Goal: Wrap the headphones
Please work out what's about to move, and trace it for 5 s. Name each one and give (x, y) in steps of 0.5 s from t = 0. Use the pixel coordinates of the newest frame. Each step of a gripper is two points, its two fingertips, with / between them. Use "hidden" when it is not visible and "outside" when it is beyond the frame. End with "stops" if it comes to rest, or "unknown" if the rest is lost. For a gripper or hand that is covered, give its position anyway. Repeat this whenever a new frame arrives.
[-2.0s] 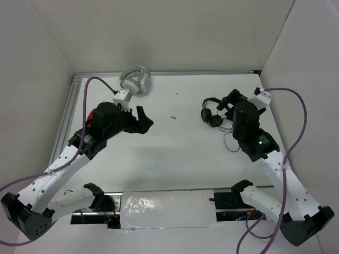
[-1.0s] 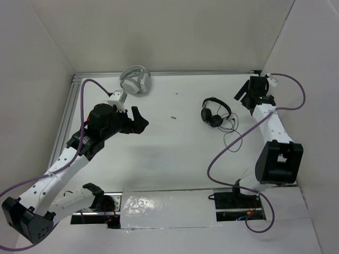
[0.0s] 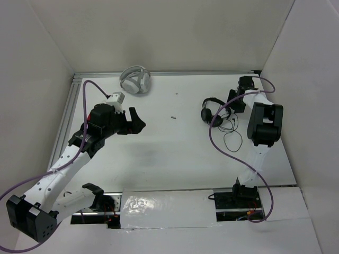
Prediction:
black wired headphones: (215, 112) (214, 113) (185, 115) (180, 118) (177, 112) (174, 124) (176, 129) (175, 126) (173, 127) (172, 123) (171, 103)
robot's left gripper: (129, 123)/(145, 124) (131, 124)/(146, 126) (149, 111)/(162, 118) (152, 108)/(165, 115) (150, 102)/(164, 110) (153, 91)/(165, 103) (160, 99)/(166, 109) (166, 112)/(169, 116) (165, 109)/(168, 112) (164, 106)/(166, 107) (152, 98)/(154, 99)
robot's right gripper: (226, 110)/(234, 112) (227, 111)/(227, 111) (196, 101)/(196, 101) (188, 107)/(188, 107) (196, 91)/(196, 91) (183, 105)/(183, 105) (183, 108)/(183, 108) (183, 104)/(183, 104) (179, 105)/(179, 105) (177, 104)/(179, 99) (176, 92)/(195, 78)

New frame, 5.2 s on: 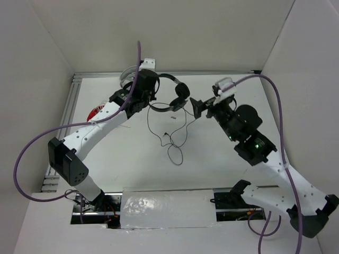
black wired headphones: (170, 94) (159, 87) (147, 81) (139, 74) (152, 64) (159, 60) (153, 53) (148, 44) (154, 69) (145, 84) (132, 75)
robot's left gripper: (147, 90)/(149, 91) (147, 88)/(149, 88) (133, 83)/(135, 83) (115, 78)/(117, 78) (131, 63)/(133, 63) (139, 55)/(141, 55) (129, 45)/(131, 45) (118, 33)/(120, 33) (134, 61)/(136, 61) (128, 81)/(129, 81) (105, 78)/(107, 77)
robot's right gripper: (189, 97)/(209, 86) (178, 117)/(189, 109) (193, 115)/(193, 115) (235, 120)/(241, 124) (194, 118)/(211, 115) (173, 96)/(187, 88) (167, 100)/(174, 97) (164, 116)/(164, 116) (164, 133)/(164, 133) (184, 140)/(184, 140) (185, 143)/(185, 143)

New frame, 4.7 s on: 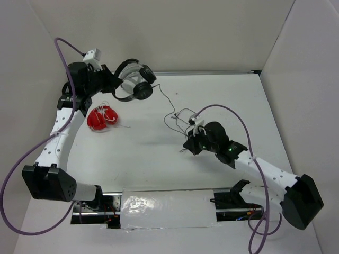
black wired headphones: (136, 81) (129, 71) (145, 91) (157, 104) (164, 118) (169, 131) (168, 131) (169, 132) (170, 130) (170, 118) (170, 102)
robot's left gripper: (120, 80)/(122, 80) (112, 78)/(113, 77) (127, 90)/(128, 89) (142, 101)/(143, 101) (154, 106)/(155, 107) (164, 113)/(165, 115) (162, 112)/(163, 114) (163, 114)/(164, 115) (165, 115)/(166, 116) (170, 95)/(171, 97) (162, 76)/(164, 78)
robot's right gripper: (183, 145)/(183, 145) (176, 137)/(176, 137) (156, 129)/(156, 129) (176, 101)/(176, 101) (184, 92)/(184, 92) (188, 83)/(188, 83) (189, 91)/(189, 91) (195, 88)/(195, 88) (188, 93)/(188, 93) (170, 106)/(171, 105) (155, 115)/(155, 115)

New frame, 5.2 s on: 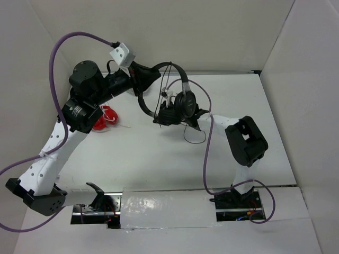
black wired headphones: (169, 96) (165, 75) (154, 62) (138, 65) (152, 84) (167, 110) (172, 127) (171, 127) (169, 126) (170, 129) (173, 130)
robot's left gripper: (160, 72)/(161, 73) (148, 57)/(150, 58) (133, 51)/(135, 51) (113, 64)/(114, 63) (131, 79)/(133, 79) (152, 102)/(153, 102) (163, 111)/(164, 112) (163, 111)/(164, 112) (159, 108)/(161, 109) (160, 111)/(162, 112) (171, 107)/(172, 109)
robot's right gripper: (153, 121)/(153, 121) (153, 141)/(153, 141) (157, 157)/(157, 157) (181, 141)/(181, 141) (183, 110)/(183, 110) (187, 89)/(187, 89) (192, 82)/(192, 82) (186, 88)/(186, 88) (187, 97)/(187, 97) (191, 91)/(191, 91) (180, 100)/(181, 99)

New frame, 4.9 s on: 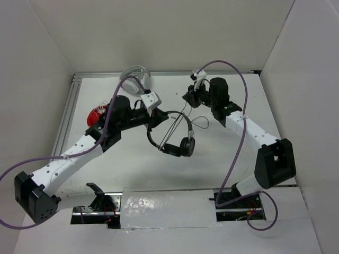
black wired headphones: (172, 136) (175, 113) (169, 93) (167, 67) (157, 52) (144, 52) (146, 78) (164, 108) (170, 100) (158, 88) (154, 84)
robot's left gripper: (168, 115)/(169, 116) (170, 89)/(171, 91) (155, 67)/(156, 69) (150, 41)/(152, 43) (138, 32)/(140, 33) (114, 49)/(116, 49) (123, 70)/(124, 70) (147, 104)/(148, 104) (153, 104)/(154, 104) (141, 97)/(143, 96) (134, 89)/(135, 88)
robot's right gripper: (183, 97)/(184, 96) (168, 106)/(168, 105) (158, 123)/(158, 122) (144, 142)/(144, 142) (156, 156)/(156, 156) (172, 153)/(172, 153) (186, 132)/(186, 132) (192, 108)/(192, 108) (185, 107)/(185, 107) (179, 116)/(179, 116) (181, 122)/(181, 122)

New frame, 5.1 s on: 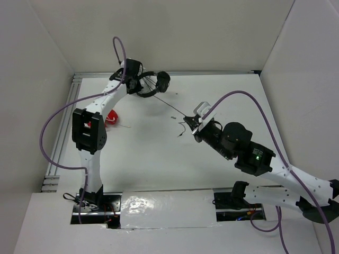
black wired headphones: (154, 84) (165, 110) (175, 134) (170, 134) (167, 135) (163, 131) (164, 131) (170, 123) (172, 109) (167, 104) (164, 101)
robot's left gripper: (135, 90)/(137, 90) (148, 101)/(150, 102) (167, 117)/(168, 118) (164, 118)/(165, 120) (160, 110)/(161, 112) (154, 109)/(156, 111) (155, 111)/(156, 112) (163, 92)/(164, 93) (162, 79)/(163, 81) (156, 71)/(157, 73) (151, 67)/(152, 69)
robot's right gripper: (184, 117)/(184, 117) (198, 94)/(198, 94) (200, 77)/(200, 77) (200, 82)/(200, 82) (188, 98)/(188, 98) (202, 81)/(202, 81) (206, 78)/(206, 78) (170, 100)/(170, 100) (153, 105)/(153, 104) (144, 110)/(145, 109) (143, 114)/(143, 114)

